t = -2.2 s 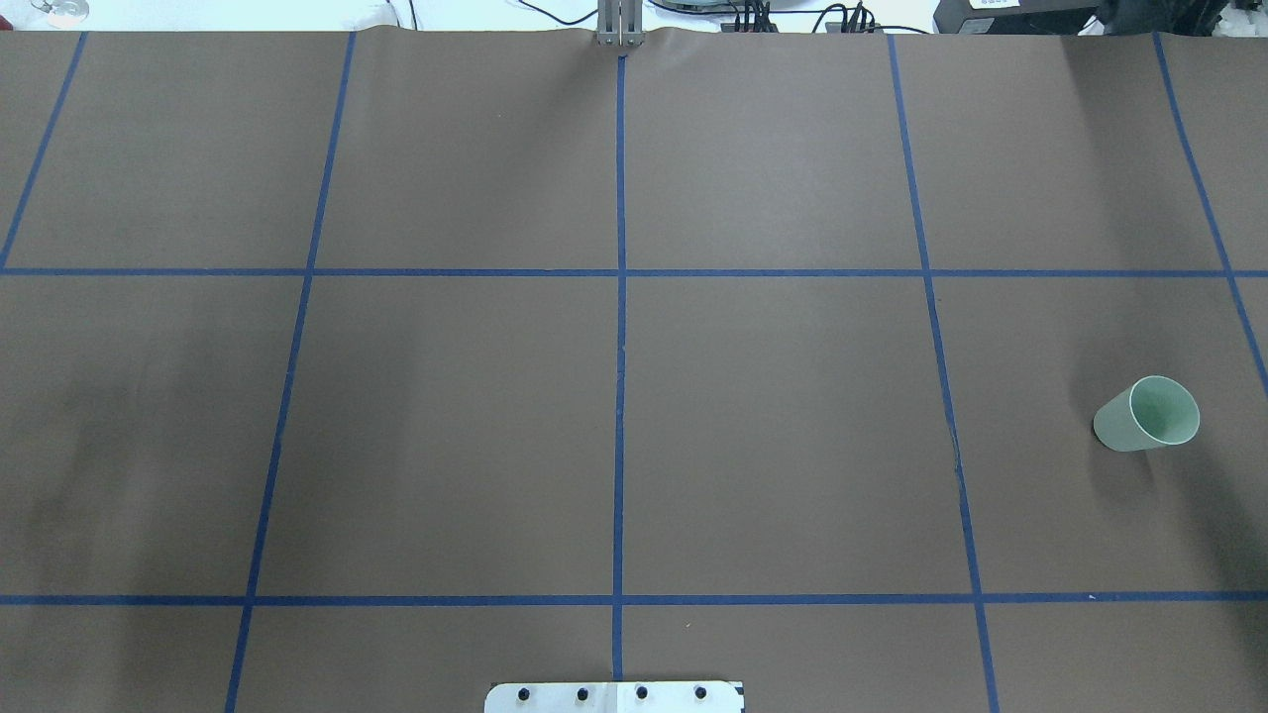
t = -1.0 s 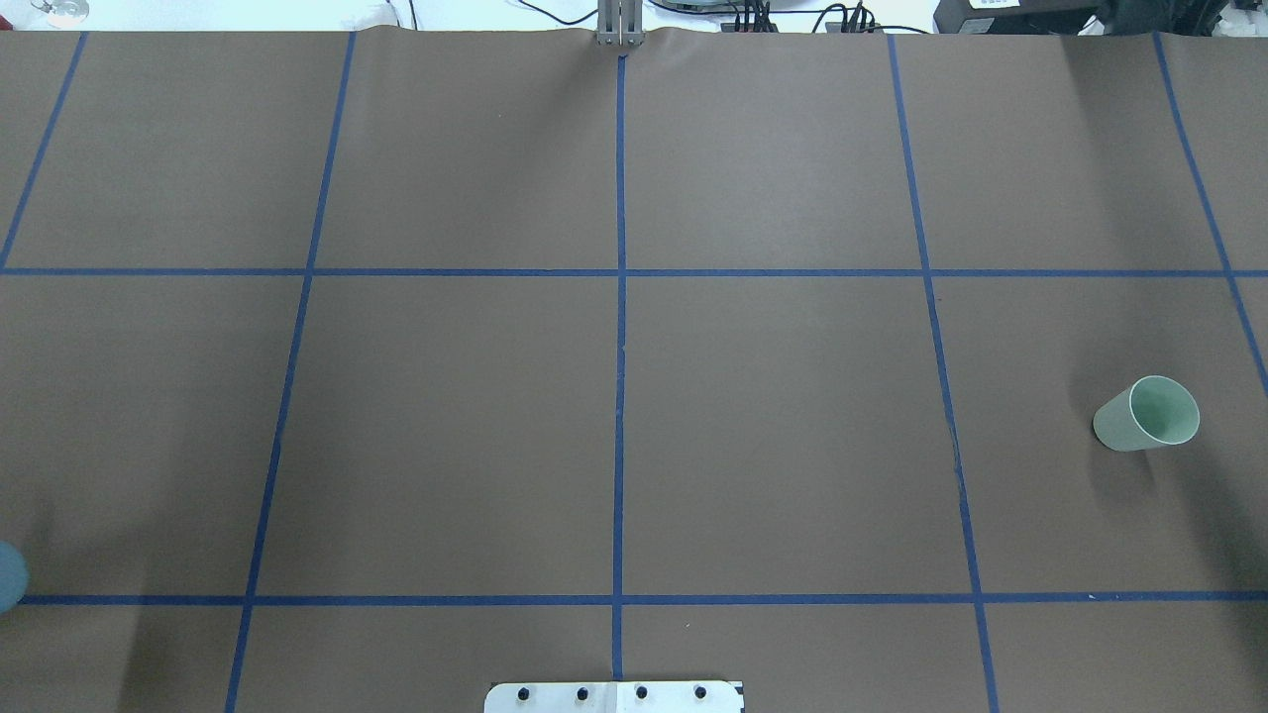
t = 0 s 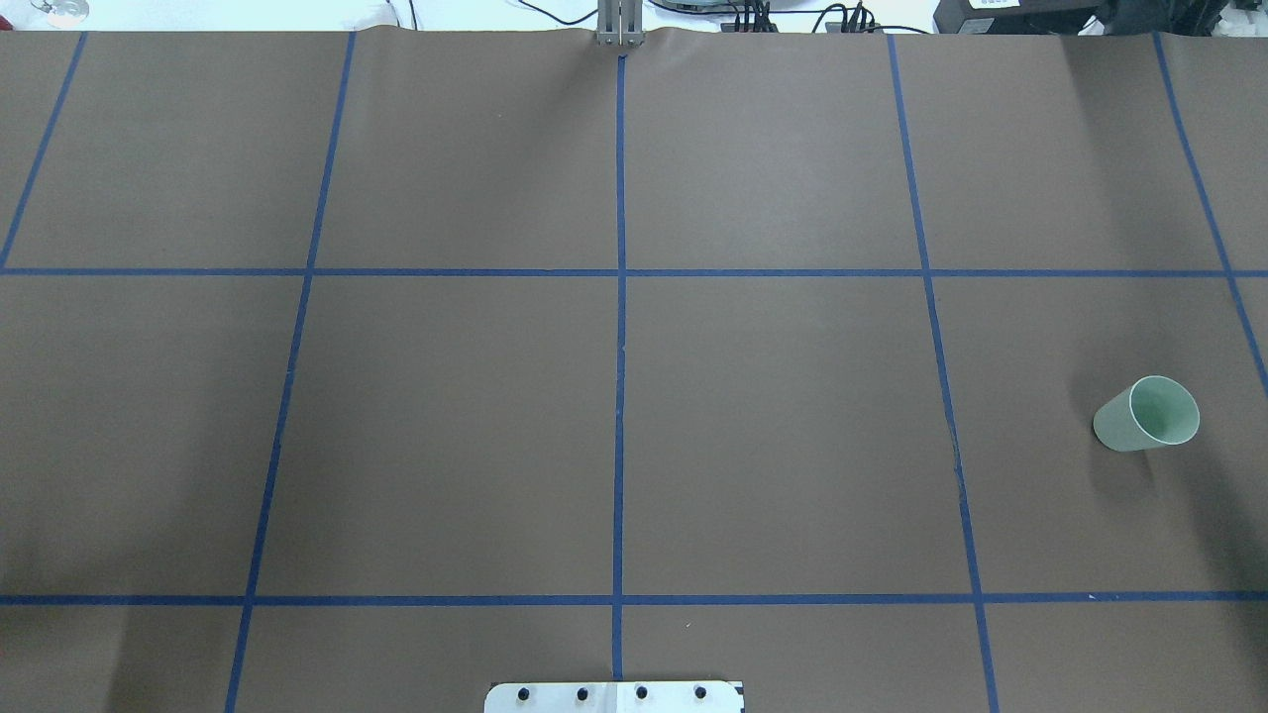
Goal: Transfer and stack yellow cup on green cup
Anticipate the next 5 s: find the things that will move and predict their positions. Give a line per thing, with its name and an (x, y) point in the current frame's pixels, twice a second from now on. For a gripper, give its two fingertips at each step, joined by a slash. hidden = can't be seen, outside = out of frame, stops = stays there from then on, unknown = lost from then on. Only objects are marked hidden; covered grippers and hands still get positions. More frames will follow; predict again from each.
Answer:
yellow cup: hidden hidden hidden hidden hidden hidden hidden hidden hidden (20, 238) (186, 140)
robot's left gripper: outside outside outside outside outside outside outside outside outside outside/(35, 259) (177, 149)/(246, 155)

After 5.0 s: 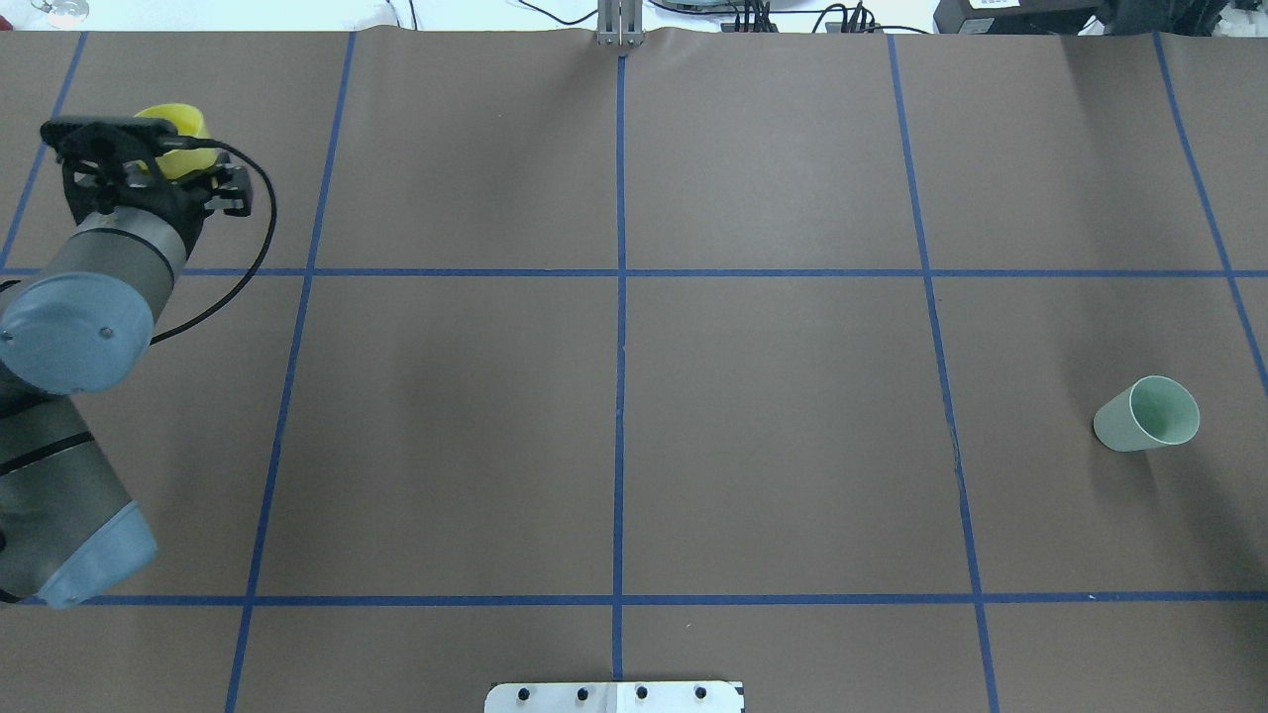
yellow cup: (174, 141) (378, 136) (542, 183) (642, 239) (680, 259) (710, 266) (719, 270) (719, 330) (709, 374) (705, 388) (708, 390)
robot's left gripper: (166, 155)/(235, 159) (376, 115)/(432, 153) (533, 179)/(576, 226) (643, 241)/(687, 287) (671, 257)/(715, 304) (708, 262)/(753, 312) (718, 263)/(763, 314) (716, 320)/(751, 378) (715, 368)/(739, 432) (705, 378)/(728, 442) (709, 379)/(732, 442)
robot's right gripper: outside (1248, 289)/outside (1183, 230)/(1252, 227) (1120, 201)/(1187, 210) (1033, 190)/(1102, 205) (926, 189)/(999, 212) (877, 202)/(952, 229) (838, 230)/(914, 262) (789, 268)/(867, 296) (753, 303)/(830, 324) (733, 333)/(808, 343)

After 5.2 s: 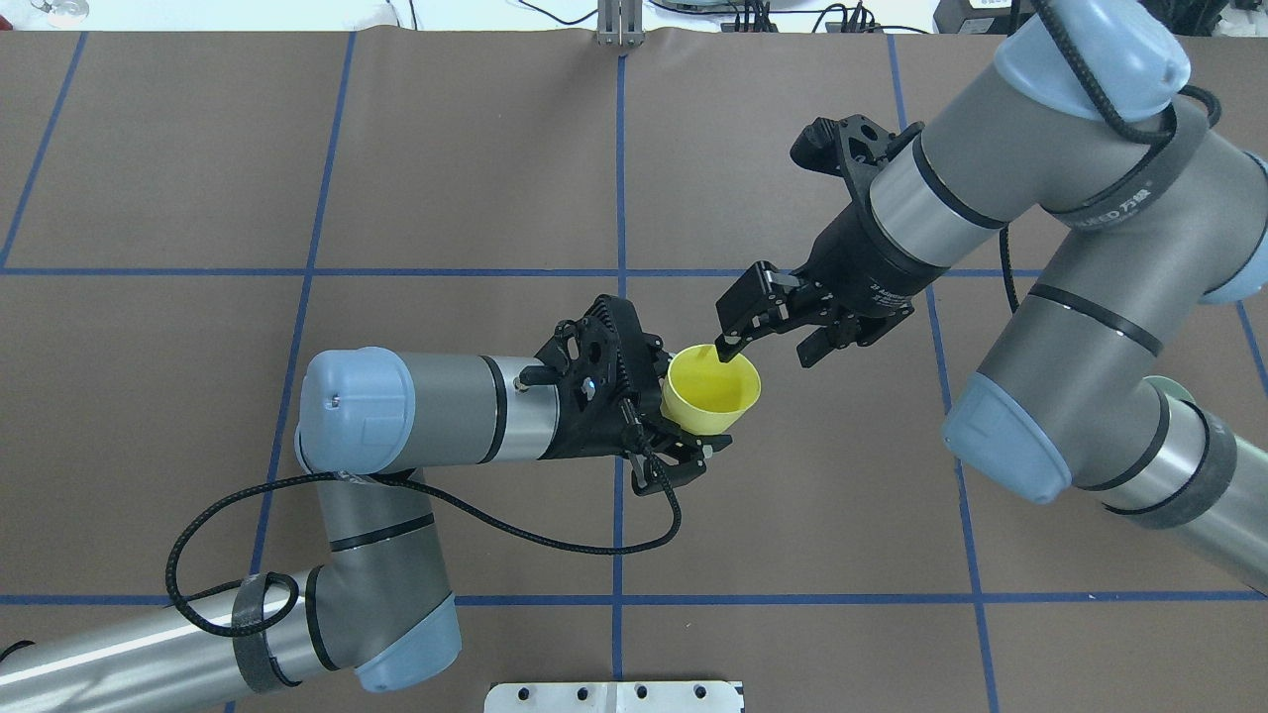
yellow cup: (709, 390) (715, 388) (718, 387) (722, 385) (745, 388) (787, 368) (906, 300) (1044, 295) (1162, 331) (1199, 363) (1196, 374)
robot's left gripper: (711, 378)/(734, 442) (716, 376)/(739, 440) (722, 373)/(746, 438) (724, 373)/(748, 437) (726, 373)/(752, 439) (719, 363)/(754, 453) (706, 351)/(745, 437) (678, 324)/(724, 402) stops
robot's right gripper: (724, 352)/(798, 358) (719, 371)/(792, 374) (724, 385)/(785, 387) (749, 391)/(753, 391) (767, 392)/(771, 392) (813, 382)/(816, 382) (928, 305)/(932, 306) (1087, 289)/(1091, 290) (1198, 344)/(1202, 345) (1234, 375)/(1238, 376) (1226, 387)/(1229, 388)

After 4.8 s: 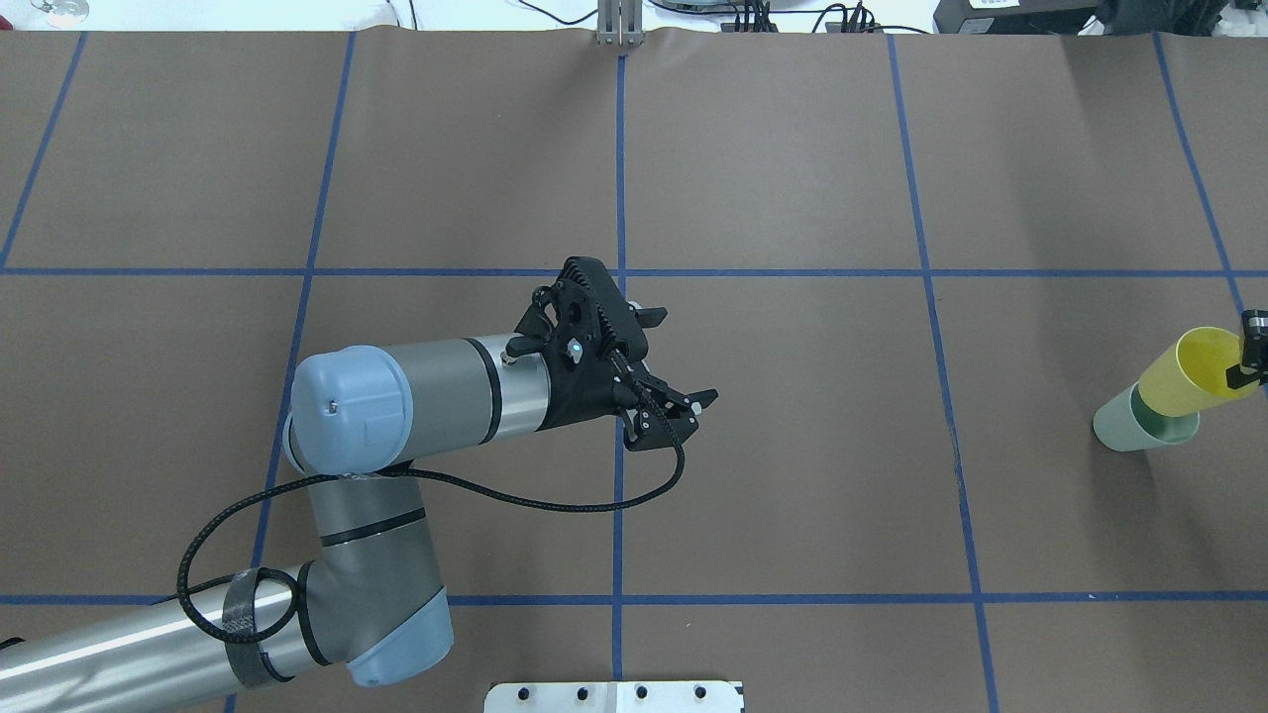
yellow cup: (1197, 372) (1195, 377) (1195, 379) (1189, 386) (1177, 398) (1165, 410) stops
robot's left gripper: (671, 320)/(718, 396) (672, 321)/(718, 398) (672, 323)/(719, 399) (673, 323)/(720, 400) (674, 326)/(722, 401) (675, 326)/(723, 401) (658, 314)/(707, 385) (508, 215)/(567, 267) (317, 165)/(391, 201) (72, 153)/(151, 181) outside
robot's right gripper: (1228, 383)/(1231, 384) (1226, 390)/(1229, 391) (1225, 391)/(1229, 392) (1225, 393)/(1229, 394) (1225, 395)/(1228, 396) (1220, 395)/(1237, 400) (1196, 379)/(1266, 399) (1176, 341)/(1256, 360) (1171, 276)/(1249, 291) (1218, 244)/outside outside

